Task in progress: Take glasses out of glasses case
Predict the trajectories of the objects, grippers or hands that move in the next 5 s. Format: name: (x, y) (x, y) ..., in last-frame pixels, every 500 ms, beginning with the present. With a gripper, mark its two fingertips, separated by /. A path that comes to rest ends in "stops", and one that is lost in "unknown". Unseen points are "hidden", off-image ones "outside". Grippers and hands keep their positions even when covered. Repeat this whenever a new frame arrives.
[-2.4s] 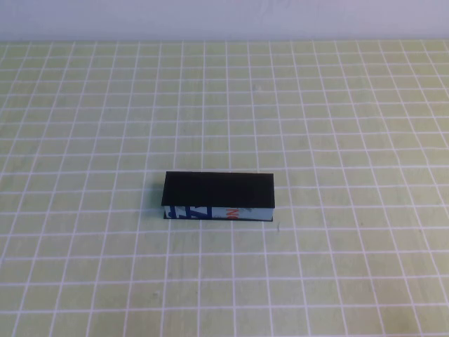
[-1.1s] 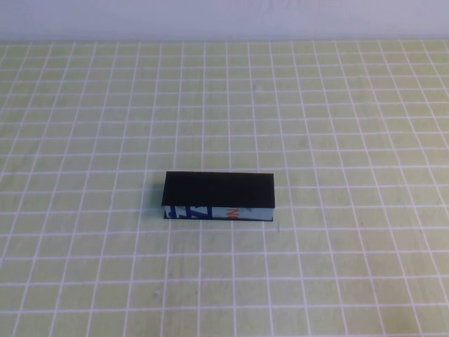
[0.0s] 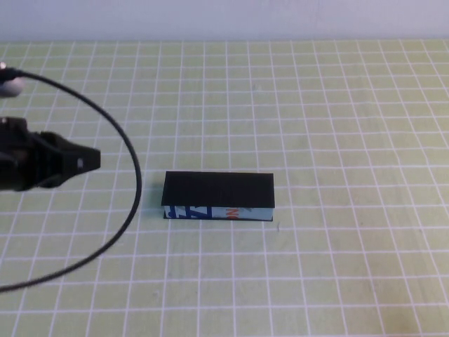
left gripper: (100, 154)/(100, 164) (173, 130)/(172, 138) (204, 129)/(202, 136) (209, 151)/(207, 158) (207, 163)/(204, 170) (207, 165)/(203, 172) (206, 166)/(203, 173) (206, 167)/(203, 174) (206, 167)/(203, 174) (206, 167)/(202, 174) (201, 158)/(198, 165)
right gripper: outside outside outside outside (425, 232)/(428, 220) (354, 224)/(358, 206) (265, 214)/(271, 189) (193, 207)/(200, 176) (192, 208)/(197, 176) (191, 208)/(195, 177) (192, 202)/(194, 175)

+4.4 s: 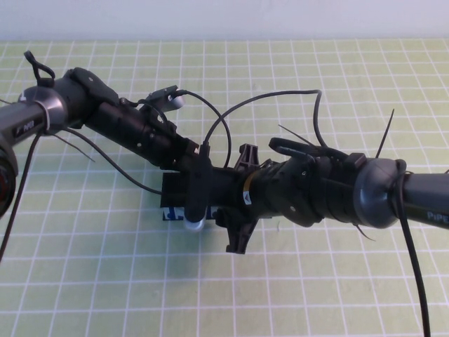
black glasses case with printed sides: (217, 197) (215, 195) (216, 195) (216, 194) (217, 194) (217, 196) (217, 198) (216, 199) (216, 200) (216, 196) (216, 187)
left gripper: (206, 167)/(203, 174) (205, 166)/(201, 173) (186, 125)/(182, 133) (170, 120)/(168, 129) (169, 167)/(168, 176) (177, 190)/(177, 199) (180, 181)/(180, 190) (180, 175)/(180, 183) (181, 179)/(181, 187) (182, 184)/(182, 192) (183, 190)/(183, 198)
right gripper: (191, 209)/(196, 177) (192, 204)/(194, 176) (192, 196)/(195, 173) (192, 190)/(196, 171) (192, 189)/(196, 170) (193, 189)/(198, 170) (194, 188)/(200, 170) (198, 194)/(202, 178) (207, 210)/(207, 199) (215, 211)/(212, 204) (221, 190)/(218, 183)

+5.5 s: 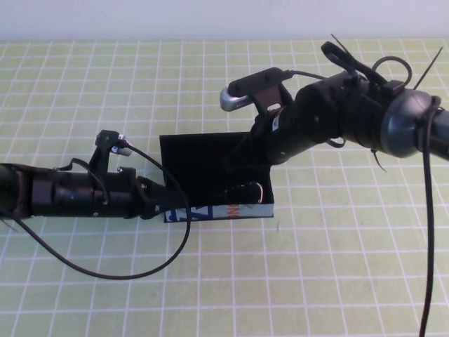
left gripper: (185, 197)/(184, 204) (184, 178)/(184, 186) (184, 166)/(184, 174) (183, 179)/(183, 188) (183, 193)/(181, 201) (182, 199)/(180, 206) (182, 199)/(180, 206) (183, 186)/(182, 194) (182, 167)/(182, 175) stops
right gripper: (228, 168)/(224, 161) (227, 175)/(224, 167) (224, 178)/(221, 170) (214, 170)/(210, 163) (203, 162)/(199, 155) (200, 160)/(196, 153) (201, 161)/(198, 154) (202, 160)/(198, 153) (206, 166)/(201, 158) (222, 193)/(217, 173) (223, 197)/(219, 178)

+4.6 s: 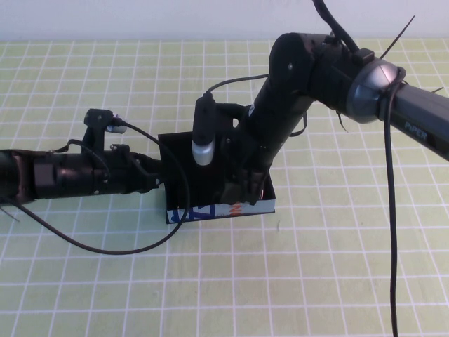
black-framed glasses: (223, 192) (223, 192) (223, 192) (223, 191) (224, 190) (225, 187) (236, 167) (293, 160) (349, 152) (345, 185) (336, 198)
left gripper: (180, 168)/(180, 176) (180, 168)/(180, 176) (180, 168)/(180, 176) (180, 168)/(180, 176) (180, 168)/(180, 176) (180, 168)/(180, 176) (179, 145)/(179, 152) (169, 124)/(169, 133) (158, 104)/(158, 113) (156, 105)/(156, 114) (156, 106)/(155, 116)
right gripper: (224, 198)/(220, 176) (222, 197)/(219, 178) (222, 197)/(219, 179) (222, 195)/(219, 180) (222, 195)/(220, 185) (222, 190)/(220, 184) (227, 171)/(225, 165) (282, 159)/(280, 152) (338, 146)/(334, 139) (337, 178)/(334, 172) (338, 186)/(328, 159)

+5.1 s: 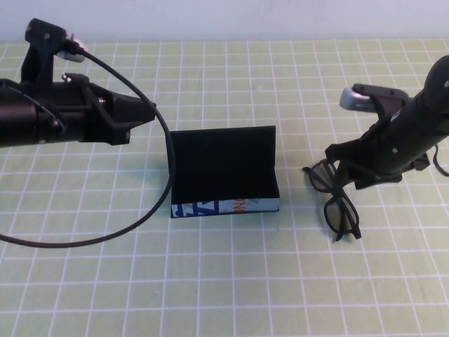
left gripper: (156, 106)/(155, 116) (89, 94)/(91, 107) outside outside outside outside outside outside outside outside outside
right gripper: (340, 185)/(327, 153) (399, 219)/(395, 201) outside outside outside outside outside outside outside outside outside

